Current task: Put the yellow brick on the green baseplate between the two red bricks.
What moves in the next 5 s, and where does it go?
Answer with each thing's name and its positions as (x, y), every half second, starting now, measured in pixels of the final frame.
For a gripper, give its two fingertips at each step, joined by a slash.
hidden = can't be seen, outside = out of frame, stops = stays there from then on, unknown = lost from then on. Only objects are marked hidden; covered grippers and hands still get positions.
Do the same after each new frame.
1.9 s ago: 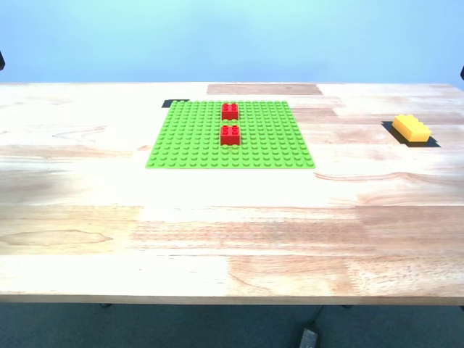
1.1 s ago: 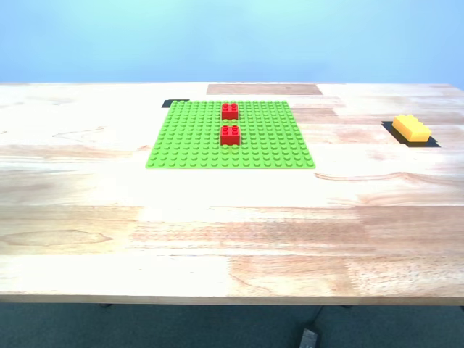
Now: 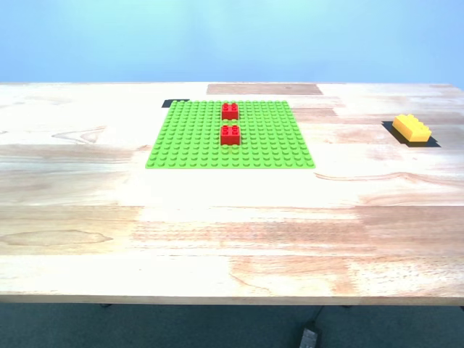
yellow brick: (412, 128) (412, 128) (412, 128) (412, 129) (409, 113) (372, 61) (310, 81) (247, 101) (234, 110) (233, 117) (232, 120)
right gripper: outside (426, 73)/(463, 76) (403, 113)/(435, 114) (400, 132)/(426, 127) (398, 118)/(421, 111) (364, 68)/(383, 58) (306, 90)/(316, 78) (248, 111)/(250, 98) (235, 120)/(235, 107) (234, 126)/(234, 113) (232, 126)/(232, 113)

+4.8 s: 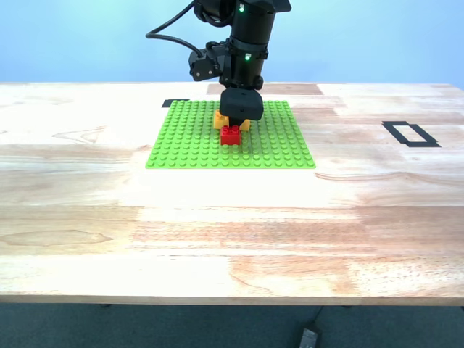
right gripper: (233, 129)/(233, 116) (230, 122)/(231, 109) (227, 116)/(228, 102) (228, 105)/(229, 98) (230, 113)/(230, 109) (227, 118)/(228, 115) (227, 100)/(227, 97) (228, 24)/(229, 21) outside outside outside

